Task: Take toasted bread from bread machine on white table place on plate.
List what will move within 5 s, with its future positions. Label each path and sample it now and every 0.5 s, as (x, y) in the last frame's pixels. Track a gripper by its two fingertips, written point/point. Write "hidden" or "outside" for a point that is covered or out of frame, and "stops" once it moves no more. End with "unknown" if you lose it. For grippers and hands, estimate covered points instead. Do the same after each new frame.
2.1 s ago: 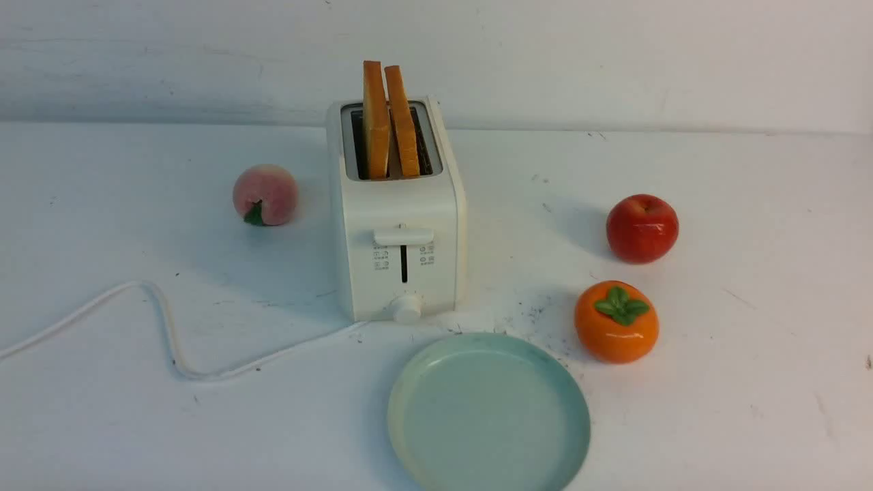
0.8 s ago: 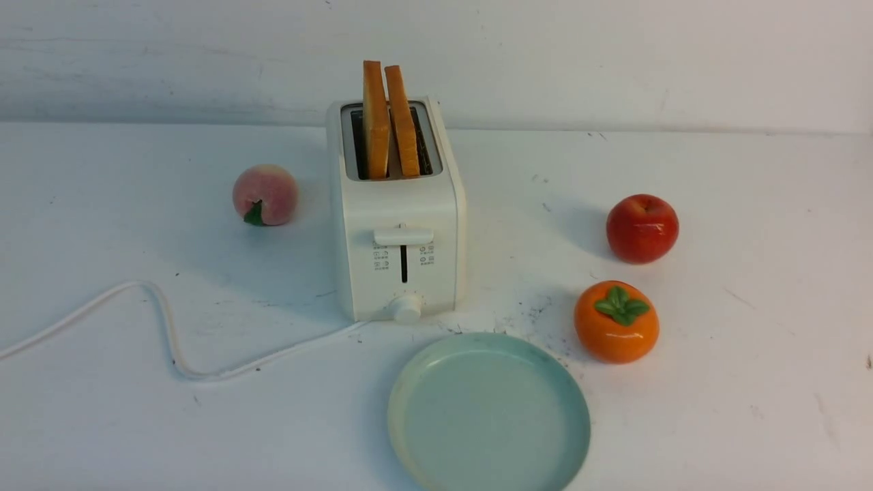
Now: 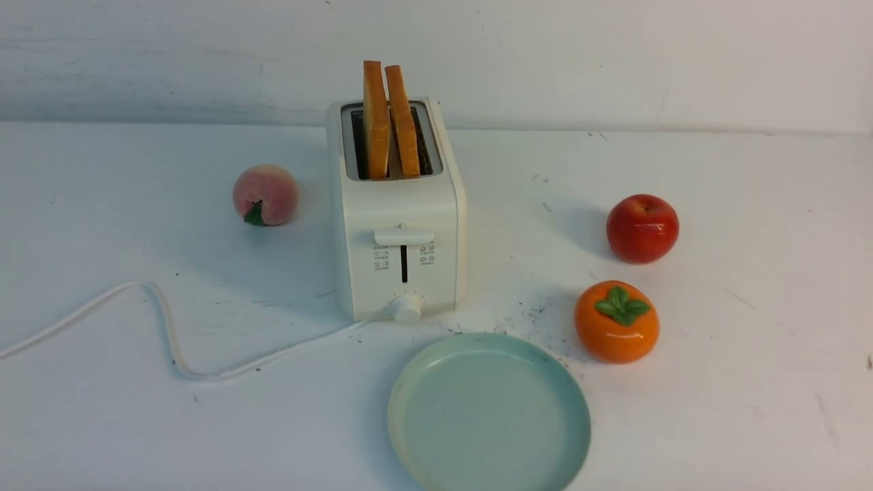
toast slice: (402, 138) (402, 138) (402, 138) (402, 138) (402, 138) (401, 138) (400, 138) (401, 126) (409, 82) (418, 37) (546, 126)
robot's left gripper: outside outside/(72, 476) (69, 482)/(42, 453) (60, 476)/(38, 449) (71, 483)/(50, 455) outside/(97, 484) outside stops
robot's right gripper: outside outside outside (829, 275)/(830, 275) (511, 196)/(512, 195) (401, 132)/(415, 126) (386, 139)/(413, 127) (393, 155)/(416, 141) (402, 124)/(404, 123) (416, 20)/(419, 19) (546, 78)/(549, 76)

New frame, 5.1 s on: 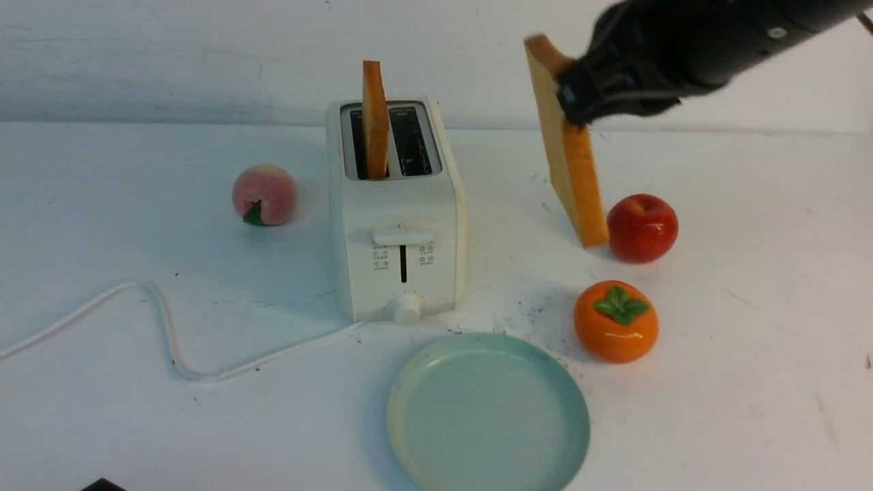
toast slice: (566, 140) (578, 273) (554, 366) (541, 394) (532, 404) stops
pale green plate: (488, 416) (489, 416) (490, 416) (533, 404) stops
robot's left gripper: outside outside outside outside outside outside/(107, 488) (177, 290)/(177, 290) (340, 167)/(340, 167) (354, 146)/(361, 145) (349, 135)/(392, 130) (372, 134)/(414, 129)
robot's right gripper: (574, 115)/(577, 113) (571, 350)/(574, 348) (546, 341)/(549, 340) (500, 411)/(504, 408) (486, 423)/(517, 403) (647, 372)/(647, 372) (785, 334)/(785, 334) (848, 429)/(848, 429) (840, 421)/(841, 421) (835, 415)/(837, 414) (835, 415)/(837, 414)

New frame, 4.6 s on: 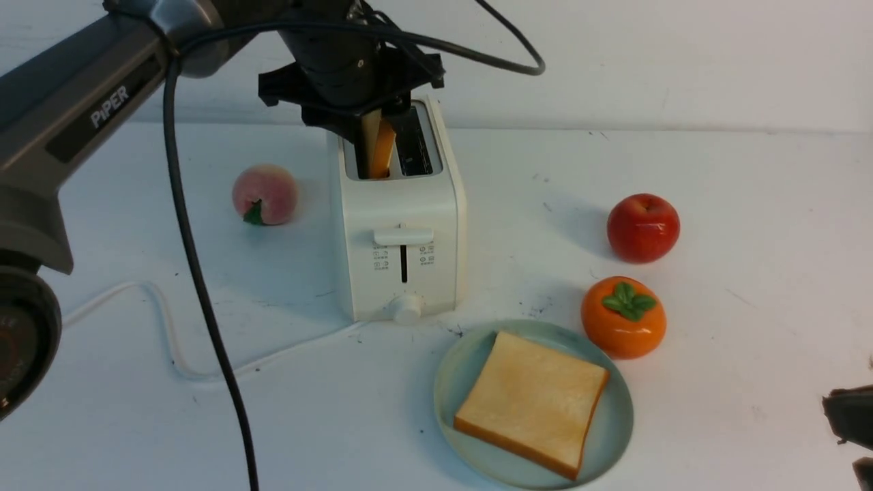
toast slice: (532, 404) (532, 404) (532, 404) (532, 404) (532, 404) (532, 404) (532, 404) (532, 404) (531, 406) (521, 417) (489, 428)
toast slice: (378, 136) (378, 135) (378, 135) (378, 135) (373, 135) (357, 56) (436, 141) (554, 334) (559, 381) (539, 417) (504, 428)
pale green plate: (533, 404) (533, 404) (533, 404) (533, 404) (533, 404) (533, 404) (533, 404) (533, 404) (533, 406) (524, 415) (491, 424)
robot's left gripper: (355, 129)/(398, 124) (371, 133)/(413, 127) (345, 89)/(390, 85) (368, 83)/(411, 79) (364, 122)/(401, 121) (359, 93)/(372, 93) outside (544, 311)/(556, 307) (548, 352)/(559, 349) (491, 405)/(502, 404) (447, 420)/(459, 421)

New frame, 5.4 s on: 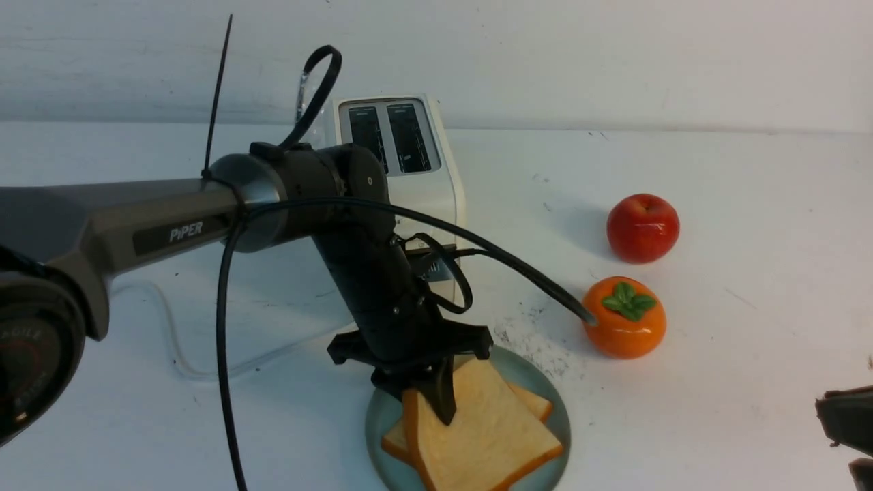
toast slice: (482, 431) (467, 429) (454, 427) stops
robot's left gripper: (429, 416)/(444, 417) (371, 403)/(426, 408) (338, 345)/(394, 351) (329, 266)/(329, 266) (229, 185)/(230, 185) (198, 309)/(198, 309) (199, 308)/(199, 308) (209, 312)/(209, 312) (213, 303)/(215, 303) (127, 268)/(130, 269) outside
robot's right gripper: (826, 419)/(832, 416) (826, 422)/(831, 419) (822, 426)/(828, 423) outside outside outside outside outside outside outside outside

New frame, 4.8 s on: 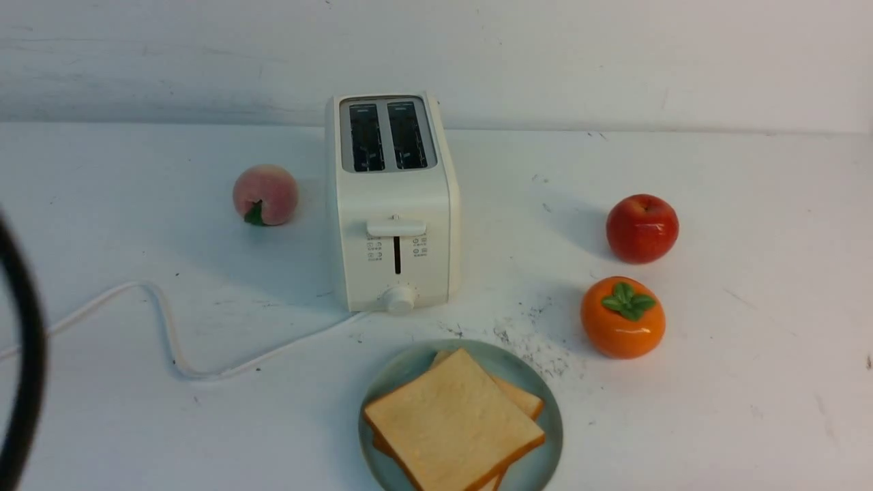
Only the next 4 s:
robot's left gripper: outside (71, 440)/(73, 440) (142, 405)/(145, 404) (141, 413)/(145, 413) (90, 422)/(96, 421) outside outside outside outside

